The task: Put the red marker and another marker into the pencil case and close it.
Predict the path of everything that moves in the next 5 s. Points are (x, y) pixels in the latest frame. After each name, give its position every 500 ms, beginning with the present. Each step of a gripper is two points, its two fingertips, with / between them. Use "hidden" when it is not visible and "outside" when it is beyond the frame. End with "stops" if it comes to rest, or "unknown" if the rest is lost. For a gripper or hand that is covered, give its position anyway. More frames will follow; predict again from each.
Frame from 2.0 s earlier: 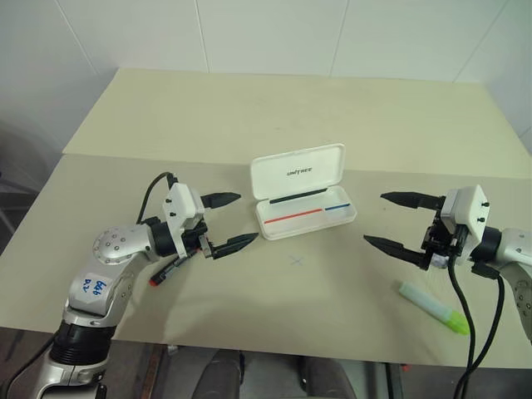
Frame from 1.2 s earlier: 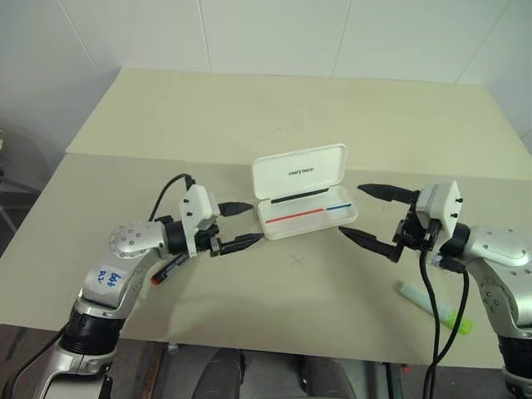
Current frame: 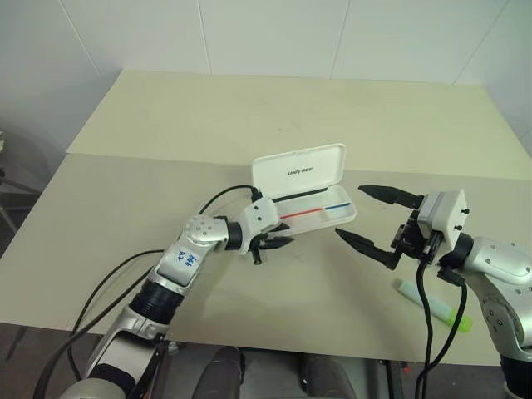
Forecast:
white pencil case: (303, 192) (301, 195) (303, 218) (305, 232) stops
red and black marker: hidden hidden hidden (180, 260) (180, 260) (180, 260) (180, 260) (181, 259) (181, 257) (200, 261) (250, 244)
left gripper: (290, 227)/(293, 239) (285, 235)/(287, 239) (278, 258)/(279, 262) (268, 264)/(270, 272) (225, 239)/(235, 266) (162, 218)/(184, 254) (169, 233)/(191, 261) (176, 242)/(194, 262) (184, 247)/(194, 256) (206, 253)/(210, 264) (255, 237)/(257, 249)
right gripper: (358, 187)/(335, 229) (366, 188)/(343, 229) (377, 204)/(356, 246) (379, 211)/(359, 253) (359, 205)/(341, 248) (338, 199)/(323, 245) (332, 193)/(319, 240) (330, 189)/(317, 237) (331, 187)/(316, 234) (333, 184)/(318, 231) (345, 193)/(325, 237)

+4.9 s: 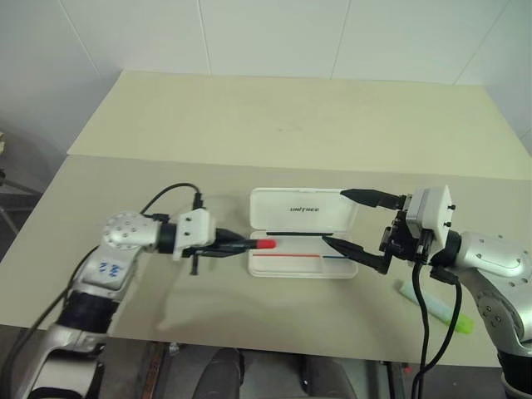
white pencil case: (303, 232) (303, 232) (303, 232) (303, 232) (303, 232) (303, 232) (303, 232) (297, 231) (292, 230) stops
red and black marker: (239, 244) (293, 241) (293, 238) (291, 238) (291, 237) (292, 237) (292, 237) (286, 236) (282, 235) stops
green highlighter: (435, 308) (435, 308) (435, 308) (435, 308) (435, 308) (435, 308) (435, 306) (410, 283) (366, 253) (306, 254) (274, 259)
small purple and black eraser: hidden hidden hidden hidden hidden hidden (436, 259) (427, 254) hidden (421, 251) (421, 251)
left gripper: (245, 239)/(247, 249) (293, 233)/(298, 246) (298, 231)/(299, 245) (299, 225)/(302, 260) (291, 231)/(293, 275) (280, 240)/(280, 288) (271, 246)/(269, 298) (255, 242)/(254, 292) (241, 239)/(240, 287) (230, 239)/(233, 286) (225, 239)/(229, 285)
right gripper: (340, 192)/(322, 237) (364, 195)/(338, 239) (365, 194)/(338, 239) (366, 194)/(338, 237) (387, 222)/(363, 261) (413, 256)/(394, 290) (432, 285)/(419, 313) (406, 270)/(397, 290) (360, 242)/(354, 260) (301, 244)/(298, 262) (268, 251)/(267, 268)

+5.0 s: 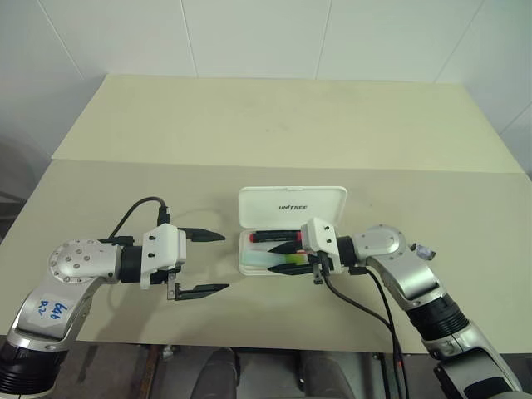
green highlighter: (274, 259) (272, 260) (269, 263) (269, 263) (269, 263) (269, 263) (269, 263) (267, 262) (265, 260) stops
small purple and black eraser: (421, 251) (421, 251) (421, 251) hidden (421, 251) (421, 251) hidden (418, 249) (416, 246) (394, 246) (351, 248)
left gripper: (225, 239)/(229, 285) (228, 234)/(232, 281) (231, 231)/(234, 278) (230, 230)/(234, 277) (223, 233)/(228, 279) (221, 238)/(226, 281) (228, 233)/(232, 275) (242, 229)/(247, 271) (250, 223)/(257, 267) (250, 222)/(257, 267) (246, 226)/(252, 270)
right gripper: (268, 251)/(267, 268) (266, 251)/(266, 268) (262, 245)/(266, 281) (261, 230)/(264, 273) (254, 240)/(255, 262) (279, 244)/(278, 253) (348, 230)/(344, 248) (401, 227)/(391, 255) (418, 234)/(409, 256) (399, 242)/(393, 253) (356, 243)/(352, 254)

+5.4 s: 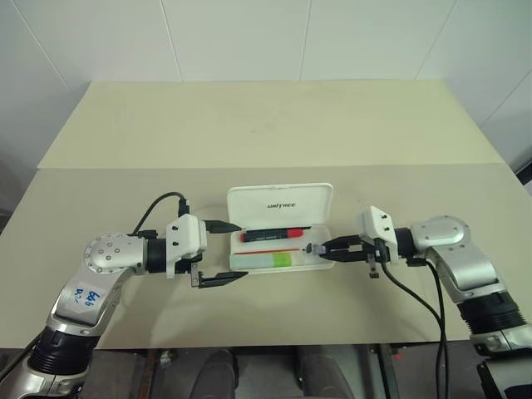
white pencil case: (281, 229) (281, 229) (281, 229) (282, 230) (284, 230) (286, 230) (287, 230) (287, 230) (287, 230) (288, 239) (290, 249)
small purple and black eraser: (317, 249) (319, 251) (317, 254) (318, 256) (320, 257) stops
left gripper: (242, 229)/(249, 273) (241, 228)/(249, 271) (241, 228)/(249, 271) (227, 234)/(233, 266) (227, 244)/(231, 264) (239, 253)/(239, 265) (238, 242)/(239, 250) (231, 220)/(232, 225) (224, 199)/(225, 201) (238, 206)/(239, 209) (249, 234)/(250, 237)
right gripper: (321, 244)/(319, 255) (322, 246)/(321, 256) (317, 237)/(321, 265) (326, 228)/(328, 265) (331, 222)/(330, 261) (332, 217)/(329, 256) (336, 213)/(331, 253) (341, 210)/(336, 250) (347, 206)/(340, 248) (354, 201)/(342, 241) (356, 201)/(342, 240)

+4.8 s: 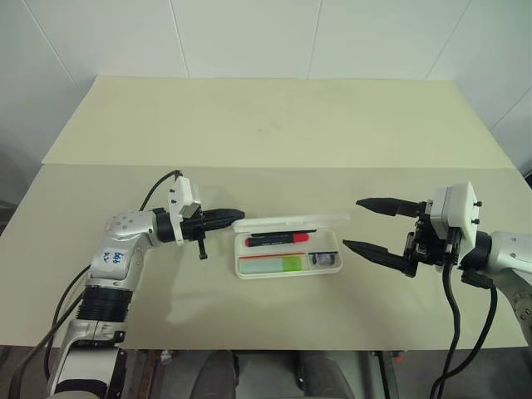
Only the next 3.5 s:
left gripper: (244, 213)/(244, 216) (258, 256)/(258, 258) (267, 260)/(267, 263) (267, 259)/(268, 262) (268, 255)/(269, 259) (262, 244)/(263, 249) (242, 220)/(247, 239) (254, 195)/(264, 236)
right gripper: (356, 202)/(343, 241) (355, 201)/(341, 239) (353, 203)/(337, 240) (347, 204)/(330, 240) (343, 204)/(326, 240) (343, 201)/(326, 237) (353, 204)/(338, 239) (382, 209)/(365, 242)

